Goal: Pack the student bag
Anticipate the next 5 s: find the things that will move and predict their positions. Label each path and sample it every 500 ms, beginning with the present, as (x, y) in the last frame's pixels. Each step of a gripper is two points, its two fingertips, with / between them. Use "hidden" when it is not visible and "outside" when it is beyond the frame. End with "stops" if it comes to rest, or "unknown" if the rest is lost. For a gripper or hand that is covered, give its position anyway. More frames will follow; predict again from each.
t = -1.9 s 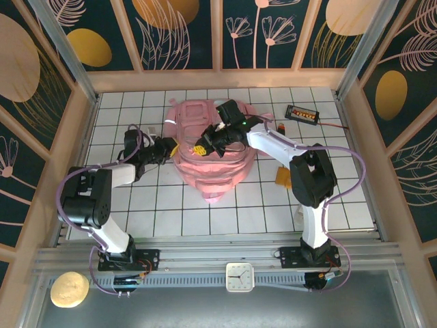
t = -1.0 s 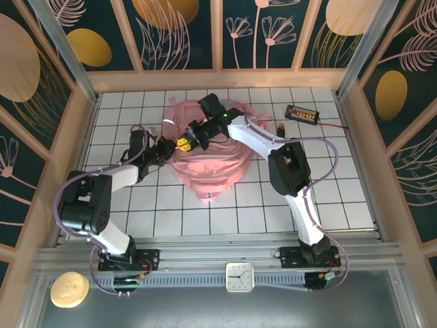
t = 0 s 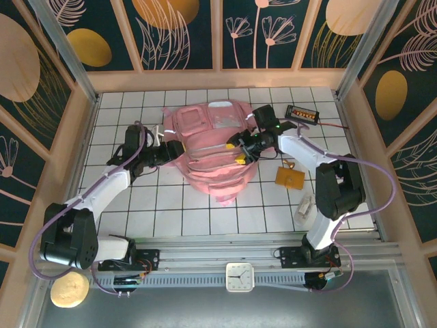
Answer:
pink backpack: (213, 148) (213, 146) (212, 145) (212, 144) (213, 142) (213, 141) (213, 140) (212, 140) (211, 140) stops
robot's left gripper: (177, 152)/(184, 148) (173, 151)/(182, 149) (173, 154)/(183, 152) (182, 160)/(192, 161) (182, 148)/(192, 150) (179, 148)/(190, 149) (182, 148)/(190, 149) (187, 145)/(195, 147) (191, 146)/(192, 146) (183, 148)/(184, 149) (173, 145)/(174, 145)
robot's right gripper: (227, 148)/(235, 159) (232, 139)/(237, 147) (230, 135)/(231, 135) (229, 133)/(229, 133) (226, 120)/(226, 121) (224, 114)/(224, 114) (222, 112)/(223, 112) (221, 110)/(221, 110) (221, 110)/(221, 111) (223, 114)/(223, 114) (224, 117)/(224, 118)

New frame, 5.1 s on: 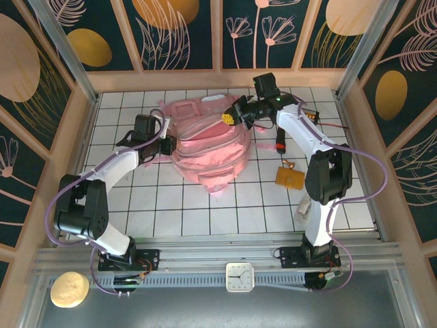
pink backpack: (208, 140) (214, 139) (208, 140) (207, 141) (207, 142) (206, 143) (207, 144) (207, 144) (206, 145) (204, 146) (198, 146)
orange wallet: (290, 178) (290, 178) (290, 178) (290, 178) (290, 178) (290, 178) (287, 179) (275, 182) (264, 184) (253, 187) (250, 188)
robot's left gripper: (170, 142)/(173, 143) (144, 140)/(165, 141) (175, 125)/(197, 136) (187, 122)/(198, 128) (194, 125)/(195, 125) (195, 128)/(196, 129) (197, 134)/(198, 134) (197, 136)/(198, 136) (196, 137)/(197, 137) stops
robot's right gripper: (224, 118)/(224, 119) (226, 112)/(226, 113) (218, 113)/(218, 114) (215, 114)/(215, 114) (210, 98)/(221, 120) (270, 126)/(287, 142) (282, 162)/(304, 171) (280, 173)/(302, 181) (238, 183)/(261, 189) (237, 182)/(257, 172) (244, 186)/(258, 173)

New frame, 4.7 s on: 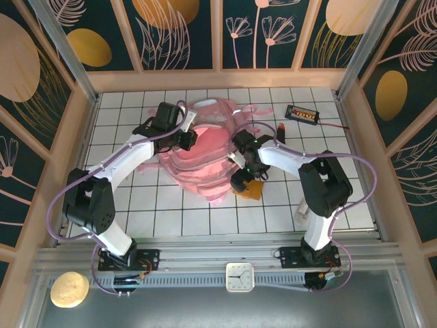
pink backpack: (203, 146) (194, 147) (185, 147) (184, 144) (185, 143) (192, 143) (196, 143) (200, 143) (203, 143) (210, 143) (232, 148)
orange wallet: (249, 189) (250, 187) (252, 185) (250, 186) (255, 171) (238, 147) (224, 140) (213, 137) (201, 134) (207, 137) (227, 141)
robot's left gripper: (193, 137)/(194, 138) (192, 138)/(193, 138) (169, 127)/(170, 128) (171, 128)/(173, 128) (175, 130)/(176, 131) (184, 132)/(186, 132) (195, 133)/(197, 133) (195, 131)/(196, 131) (197, 132)/(198, 131) (195, 129)/(196, 129) (206, 128)/(207, 128)
robot's right gripper: (240, 187)/(256, 173) (243, 188)/(256, 177) (246, 183)/(257, 177) (251, 181)/(255, 180) (259, 167)/(260, 167) (246, 141)/(247, 142) (221, 128)/(221, 129) (203, 126)/(208, 132) (206, 132)/(206, 132) (200, 123)/(216, 135) (228, 122)/(241, 133)

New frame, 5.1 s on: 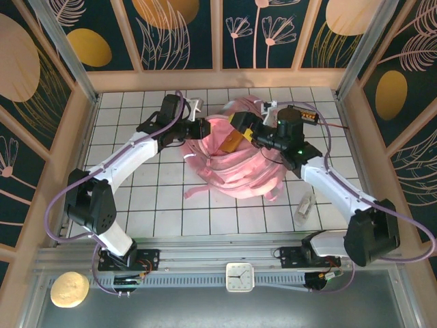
pink backpack: (238, 150) (224, 148) (210, 145) (202, 144) (199, 144) (199, 144) (197, 146) (194, 147) stops
orange wallet: (232, 141) (219, 139) (206, 137) (197, 136) (195, 137) (195, 137) (192, 138) (190, 139) stops
small clear bottle: (304, 208) (304, 208) (304, 208) (304, 208) (302, 208) (290, 204) (289, 206) (285, 206) (282, 206) (273, 197) (246, 157)
robot's left gripper: (207, 127)/(209, 127) (187, 125)/(189, 125) (189, 126)/(190, 126) (187, 128)/(189, 128) (184, 128)/(185, 127) (184, 128)/(185, 128) (181, 130)/(182, 130) (180, 132)/(181, 132) stops
robot's right gripper: (230, 119)/(241, 130) (222, 93)/(230, 96) (293, 131)/(308, 151) (301, 190)/(316, 210) (293, 191)/(311, 207) (278, 183)/(294, 195) (277, 190)/(296, 202) (273, 193)/(292, 205) (278, 199)/(289, 205) (271, 196)/(280, 201) (246, 141)/(254, 147)

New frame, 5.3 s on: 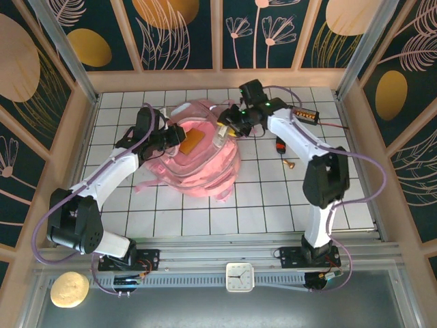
pink backpack: (195, 148) (198, 147) (201, 145) (204, 143) (204, 143) (204, 143) (202, 143) stops
orange wallet: (190, 141) (194, 139) (198, 138) (201, 137) (202, 138) (203, 138) (203, 140) hidden hidden hidden hidden
small clear bottle: (222, 134) (218, 136) (215, 138) (211, 139) (208, 140) (204, 140) hidden hidden hidden hidden hidden
robot's left gripper: (182, 133)/(184, 133) (183, 134)/(184, 134) (192, 130)/(193, 130) (197, 131)/(198, 130) (196, 130)/(197, 129) (197, 131)/(198, 130) (191, 129)/(205, 122) (175, 161)/(188, 158) (174, 163)/(186, 163) (181, 161)/(193, 164) (182, 166)/(193, 169)
robot's right gripper: (220, 124)/(227, 131) (205, 120)/(212, 126) (207, 122)/(216, 127) (209, 131)/(216, 137) (200, 127)/(211, 138) (206, 126)/(216, 137) (222, 125)/(233, 135) (221, 132)/(233, 141) stops

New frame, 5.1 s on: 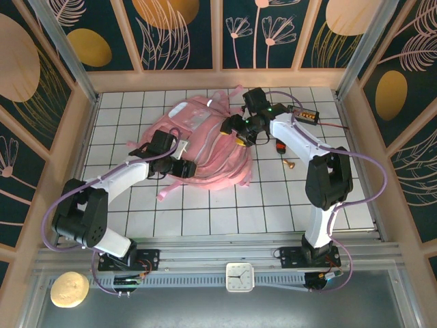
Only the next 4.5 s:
pink backpack: (199, 142) (199, 142) (199, 142) (199, 142) (196, 142) (190, 142) (185, 142) stops
robot's left gripper: (181, 167)/(193, 170) (183, 166)/(192, 169) (183, 167)/(191, 170) (188, 172)/(188, 172) (189, 174)/(189, 174) (200, 173)/(200, 173) (215, 164)/(216, 164) (196, 150)/(213, 151) (168, 163)/(183, 155) (167, 157)/(177, 149)
robot's right gripper: (223, 133)/(236, 141) (223, 134)/(235, 142) (227, 139)/(239, 147) (229, 141)/(241, 149) (230, 144)/(230, 144) (224, 143)/(225, 144) (217, 147)/(218, 147) (220, 142)/(230, 149) (218, 142)/(228, 148) (216, 140)/(225, 145)

